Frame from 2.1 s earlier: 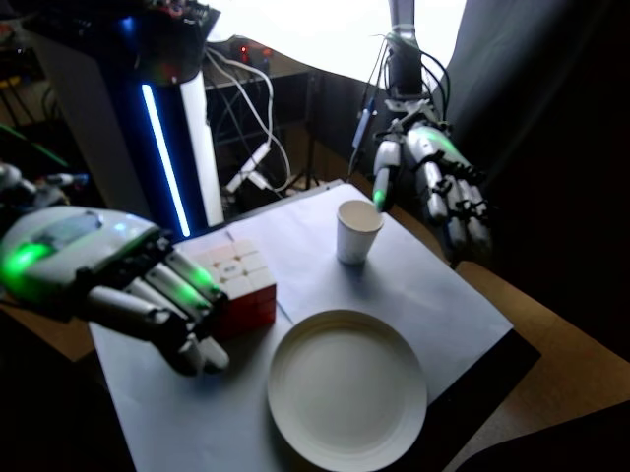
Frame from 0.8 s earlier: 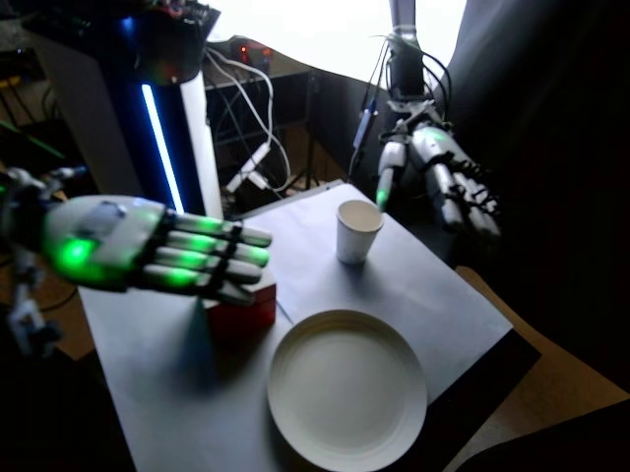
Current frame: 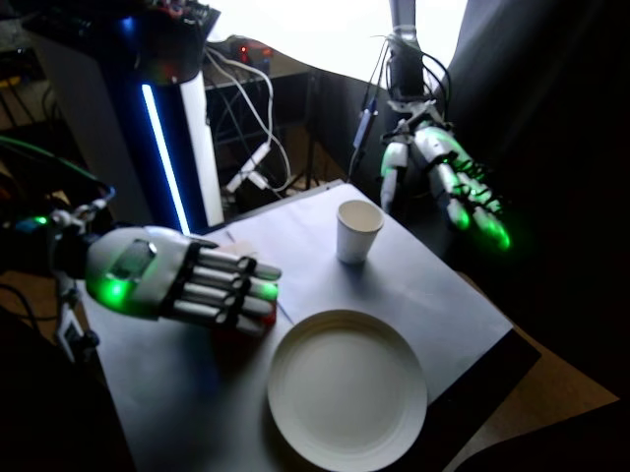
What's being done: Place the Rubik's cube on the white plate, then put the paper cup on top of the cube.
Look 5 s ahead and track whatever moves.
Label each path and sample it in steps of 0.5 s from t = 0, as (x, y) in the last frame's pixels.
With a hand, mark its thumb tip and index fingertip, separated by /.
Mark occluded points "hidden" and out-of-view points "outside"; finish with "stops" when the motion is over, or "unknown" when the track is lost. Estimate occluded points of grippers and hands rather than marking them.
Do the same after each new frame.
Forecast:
Rubik's cube: (233, 290) (247, 294) (261, 297) (275, 301) (324, 351) (337, 360) (361, 374) stops
left robot hand: (224, 251)/(280, 274) (236, 249)/(286, 265) (247, 247)/(292, 255) (259, 246)/(298, 246) (310, 293)/(354, 317) (326, 298)/(384, 345) (333, 311)/(411, 367) (266, 294)/(329, 325) (199, 277)/(246, 283) (178, 275)/(220, 282) (175, 276)/(217, 284)
right robot hand: (386, 211)/(464, 228) (386, 211)/(463, 228) (387, 211)/(462, 227) (387, 211)/(462, 227) (389, 210)/(465, 223) (389, 208)/(466, 223) (386, 207)/(462, 225) (381, 198)/(459, 214) (376, 189)/(456, 203) (340, 187)/(407, 207) (328, 197)/(386, 227)

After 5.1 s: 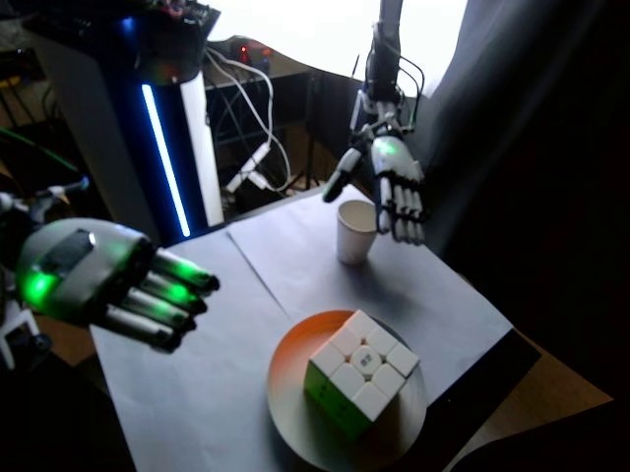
white paper cup: (358, 231) (356, 232) (355, 225) (369, 219) (389, 221) (393, 243) (394, 287) (389, 318) (379, 323) (377, 325) (379, 329)
left robot hand: (175, 276)/(217, 284) (175, 277)/(216, 285) (175, 279)/(216, 287) (176, 280)/(216, 288) (176, 282)/(218, 290) (176, 284)/(217, 293) (176, 285)/(217, 295) (175, 287)/(215, 298) (175, 289)/(215, 300) (175, 289)/(216, 300) (170, 285)/(218, 301)
right robot hand: (327, 200)/(384, 232) (333, 209)/(370, 241) (337, 201)/(365, 232) (349, 191)/(378, 219) (364, 190)/(396, 217) (366, 206)/(406, 236) (365, 251)/(413, 287) (361, 287)/(410, 331) (351, 291)/(409, 356) (341, 278)/(428, 360) (345, 230)/(449, 275)

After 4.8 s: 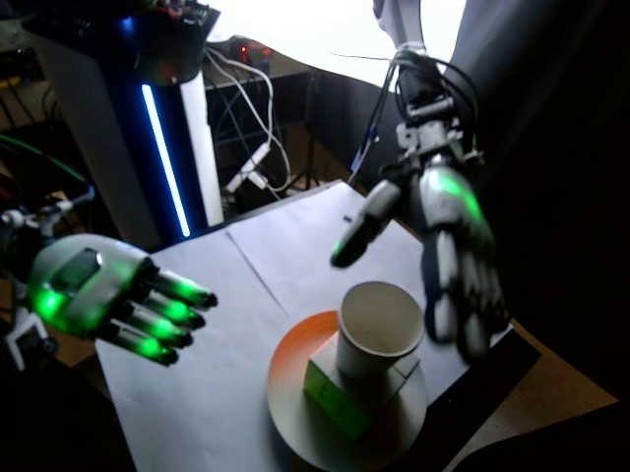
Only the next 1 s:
left robot hand: (174, 290)/(215, 301) (162, 276)/(222, 300) (175, 218)/(200, 240)
right robot hand: (337, 263)/(442, 340) (356, 182)/(460, 177) (372, 145)/(472, 131)

